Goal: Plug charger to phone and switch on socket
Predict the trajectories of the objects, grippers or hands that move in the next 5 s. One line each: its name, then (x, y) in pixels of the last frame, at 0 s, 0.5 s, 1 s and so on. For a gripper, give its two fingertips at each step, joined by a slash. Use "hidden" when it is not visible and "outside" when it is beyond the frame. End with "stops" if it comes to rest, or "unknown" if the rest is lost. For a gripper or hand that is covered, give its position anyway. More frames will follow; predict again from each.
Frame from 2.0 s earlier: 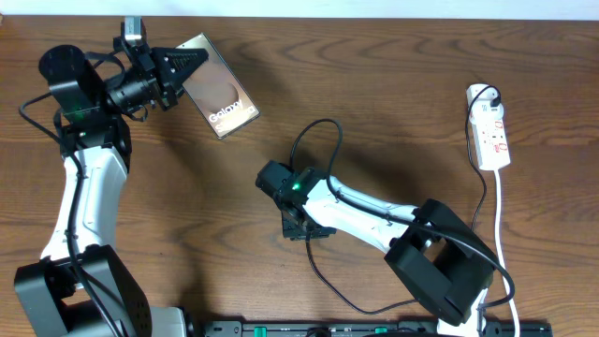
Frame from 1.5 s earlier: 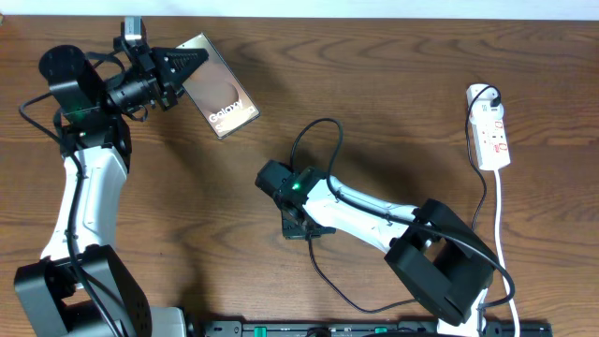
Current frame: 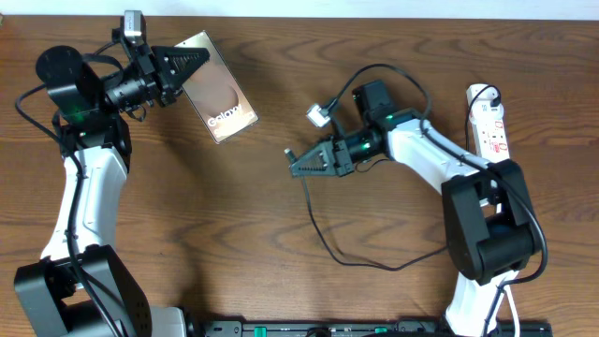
black charger cable: (436, 252) (424, 245) (412, 238) (405, 234) (404, 232) stops
robot's right gripper: (291, 171)/(291, 171) (272, 176)/(272, 176) (255, 168)/(255, 168) (249, 155)/(249, 155) (248, 152)/(248, 152) (249, 149)/(249, 149) (249, 148)/(249, 148) (249, 149)/(249, 149) (248, 148)/(248, 148) (248, 147)/(248, 147) (246, 143)/(246, 143)

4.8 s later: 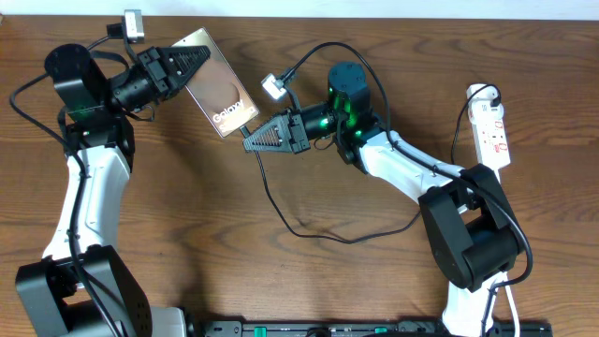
Galaxy smartphone: (215, 82) (226, 93) (205, 90) (194, 90) (190, 92) (211, 113) (232, 135) (249, 153) (247, 158) (246, 162) (245, 164)
black charger cable: (403, 230) (401, 230) (387, 228) (380, 226) (376, 225) (388, 235) (400, 245) (410, 254) stops
robot's left gripper: (210, 52)/(210, 52) (224, 61)/(224, 60) (196, 58)/(196, 58) (181, 59)/(181, 58) (183, 63)/(183, 62) (225, 103)/(226, 102) (245, 124)/(246, 123) (246, 131)/(247, 130) (243, 138)/(244, 137) (242, 141)/(242, 140) (240, 143)/(241, 142)
robot's right gripper: (246, 143)/(246, 143) (244, 140)/(243, 129) (249, 135)/(247, 123) (268, 123)/(279, 128) (307, 145)/(341, 148) (329, 133)/(370, 131) stops

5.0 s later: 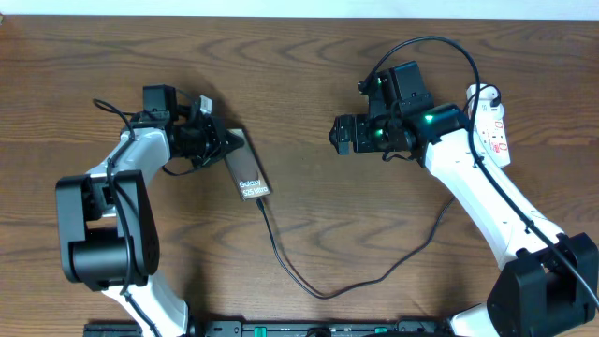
Galaxy smartphone: (245, 164) (247, 172) (245, 176) (245, 177) stops
robot's left gripper: (240, 143)/(241, 142) (242, 153)/(243, 152) (239, 156)/(246, 150) (238, 160)/(250, 149) (234, 164)/(253, 145) (227, 169)/(249, 149) (222, 173)/(246, 153) (219, 176)/(243, 156) (219, 177)/(243, 156) (192, 177)/(222, 161) (211, 143)/(249, 140)

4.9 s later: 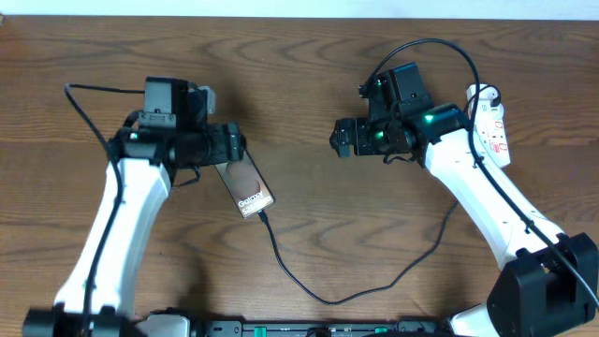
robot's right gripper: (332, 141)/(372, 139) (400, 94)/(441, 99) (538, 88)/(577, 108) (495, 113)/(527, 125) (474, 114)/(507, 122) (473, 116)/(505, 123) (473, 114)/(506, 121) (470, 112)/(502, 119) (465, 117)/(497, 124) (467, 122)/(499, 129) (523, 106)/(563, 121)

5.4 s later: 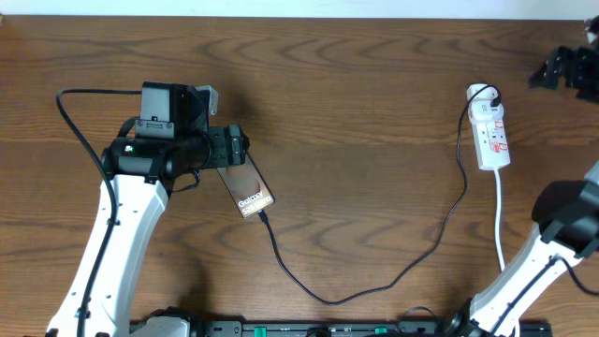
robot's left gripper: (211, 144)/(248, 141) (211, 144)/(248, 141) (199, 152)/(240, 151) (164, 168)/(210, 172) (142, 176)/(190, 177) (154, 191)/(198, 191) stops
robot's right gripper: (535, 78)/(581, 91) (541, 70)/(590, 83) (541, 70)/(590, 82) (541, 70)/(590, 83) (541, 70)/(590, 83) (541, 70)/(590, 83) (541, 70)/(590, 83) (541, 70)/(590, 83) (543, 66)/(592, 78) (478, 49)/(527, 42) (428, 112)/(486, 93)

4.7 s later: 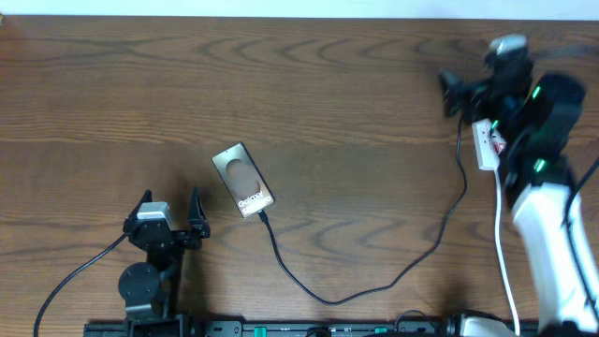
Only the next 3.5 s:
robot's right gripper: (442, 72)/(492, 56) (434, 139)/(496, 123) (432, 183)/(488, 175) (440, 191)/(492, 191) stops

